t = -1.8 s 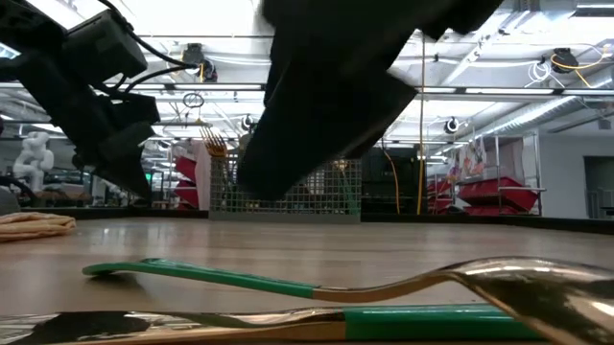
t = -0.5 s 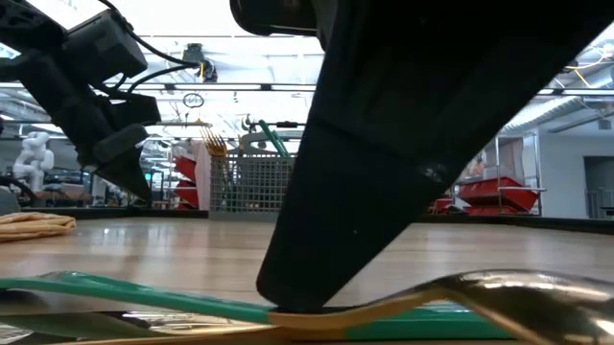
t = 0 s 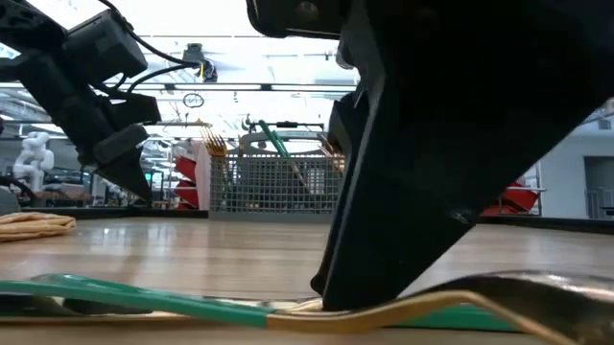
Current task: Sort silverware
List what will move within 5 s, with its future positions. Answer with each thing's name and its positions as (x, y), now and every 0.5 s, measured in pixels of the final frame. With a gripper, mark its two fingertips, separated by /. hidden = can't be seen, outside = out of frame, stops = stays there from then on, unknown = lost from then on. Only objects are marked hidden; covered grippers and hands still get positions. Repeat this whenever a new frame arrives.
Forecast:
gold knife with green handle: (331, 312) (384, 287) (356, 260) (340, 243) (338, 242) (337, 243) (335, 243) (334, 243) (315, 212) (293, 188) (286, 209)
robot's right gripper: outside outside (415, 292)/(414, 291) (380, 245)/(380, 245) (369, 222)/(369, 222) (373, 208)/(362, 205) (364, 253)/(351, 246) (359, 296)/(358, 296) (324, 221)/(324, 221) (309, 182)/(309, 182) (323, 178)/(322, 177)

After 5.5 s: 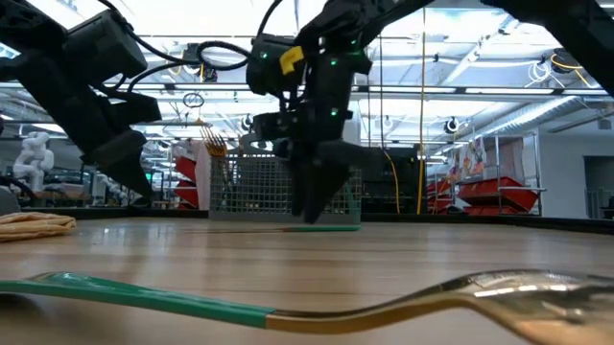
gold knife with green handle: (278, 229) (279, 229) (286, 226) (303, 198) (320, 129) (333, 117) (334, 139) (329, 156) stops
robot's left gripper: (150, 194)/(150, 194) (152, 191)/(152, 192) (151, 191)/(152, 192) (151, 192)/(151, 192) (151, 191)/(151, 192) (152, 191)/(152, 191) (154, 187)/(154, 187) stops
robot's right gripper: (307, 223)/(295, 216) (320, 262)/(312, 259) (320, 249)/(320, 249) (331, 209)/(331, 209) (342, 116)/(342, 116) (351, 97)/(351, 97) (356, 112)/(356, 112) (352, 122)/(352, 122) (343, 110)/(343, 110) (380, 104)/(384, 103) (356, 126)/(369, 132)

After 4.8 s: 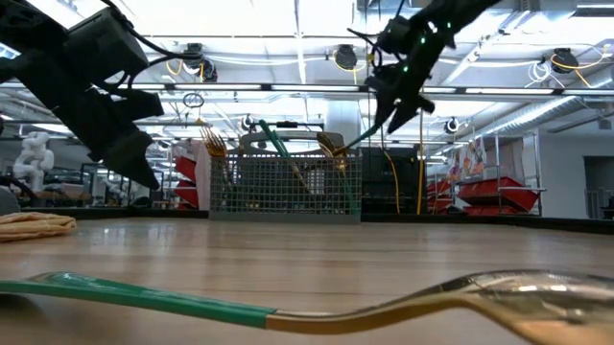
gold knife with green handle: (329, 156) (329, 156) (329, 156) (327, 157) (328, 156) (325, 156) (332, 129) (332, 131) (334, 134) (341, 141) (340, 152)
grey cutlery basket: (285, 184) (285, 184) (285, 184) (285, 184) (285, 184) (291, 184) (300, 185) (303, 185) stops
robot's right gripper: (375, 128)/(387, 131) (354, 122)/(368, 129) (362, 131)/(377, 137) (355, 120)/(369, 128) (348, 146)/(362, 153) (347, 138)/(348, 139) (335, 118)/(336, 119) (324, 107)/(324, 107) (334, 111)/(334, 111) (341, 115)/(341, 115) (334, 122)/(334, 122)

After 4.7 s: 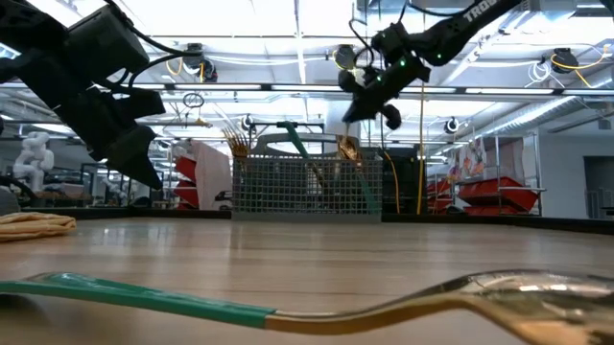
gold knife with green handle: (344, 145) (338, 156) (333, 164) (332, 170) (332, 170) (332, 170) (332, 170) hidden (332, 170) stops
gold spoon with green handle: (331, 316) (331, 316) (331, 316) (331, 316) (331, 316) (331, 316) (343, 310) (392, 266) (387, 167) (372, 107) (370, 83)
robot's right gripper: (342, 118)/(342, 118) (328, 126)/(328, 126) (320, 127)/(322, 128) (313, 89)/(319, 93) (324, 58)/(323, 72) (263, 151)/(263, 166) (8, 211)/(116, 222) outside/(324, 324) (398, 190)/(398, 190) (351, 117)/(351, 117) (364, 89)/(364, 89)

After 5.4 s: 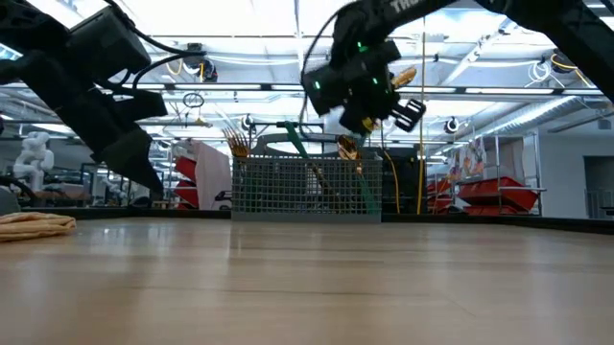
gold spoon with green handle: (374, 100) (380, 117) (381, 122) (379, 129) (373, 139) (368, 151) (363, 163) (361, 169) stops
robot's left gripper: (161, 188)/(161, 189) (161, 186)/(162, 186) (162, 182)/(163, 183) (162, 182)/(163, 182) (162, 182)/(163, 182) (162, 182)/(163, 183) (165, 180)/(166, 181) (208, 66)/(208, 66) outside (129, 1)/outside (140, 60)/(139, 60)
robot's right gripper: (381, 111)/(381, 111) (390, 129)/(390, 129) (391, 133)/(391, 133) (389, 139)/(387, 138) (389, 140)/(378, 136) (381, 127)/(367, 120) (373, 100)/(366, 88) outside/(423, 2) outside (478, 35)/(474, 49) (486, 59)/(478, 73)

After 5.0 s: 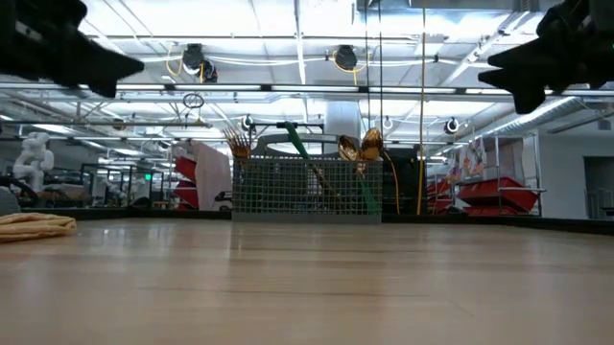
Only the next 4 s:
robot's left gripper: (140, 60)/(139, 60) (139, 84)/(138, 83) stops
robot's right gripper: (486, 59)/(478, 73) (490, 79)/(476, 90) (494, 86)/(478, 95) stops

